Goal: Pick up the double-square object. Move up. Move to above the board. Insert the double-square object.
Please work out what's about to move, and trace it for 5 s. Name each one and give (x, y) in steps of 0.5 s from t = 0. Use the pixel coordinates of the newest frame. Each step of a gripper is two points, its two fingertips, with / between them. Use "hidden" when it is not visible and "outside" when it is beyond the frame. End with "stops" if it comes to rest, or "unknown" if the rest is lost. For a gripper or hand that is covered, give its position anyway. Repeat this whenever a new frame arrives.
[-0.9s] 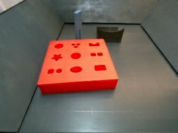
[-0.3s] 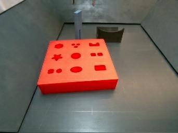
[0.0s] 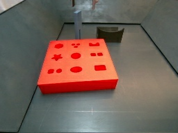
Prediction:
blue double-square peg: (78, 27) (78, 27) (78, 27) (75, 27) (75, 26) (75, 20) (76, 13) (77, 7) (78, 0) (78, 2) (83, 5)
gripper: (93, 9)/(75, 7) (87, 18)/(69, 15) (85, 22)/(67, 18) (80, 21)/(72, 20) (80, 20)/(72, 19) (81, 17)/(73, 15) (80, 5)/(71, 3) outside outside outside outside

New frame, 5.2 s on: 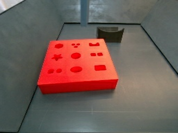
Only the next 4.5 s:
blue double-square peg: (85, 6) (95, 14) (103, 22) (105, 24) (107, 27) (105, 28) (102, 30) (99, 31) (100, 37) (100, 42)
gripper: outside outside (113, 7)/(99, 4) (114, 18)/(104, 14) (112, 19)/(106, 15) (103, 19)/(99, 14) (102, 22)/(99, 17) (101, 25)/(99, 20) (101, 29)/(99, 24) (102, 38)/(99, 32)

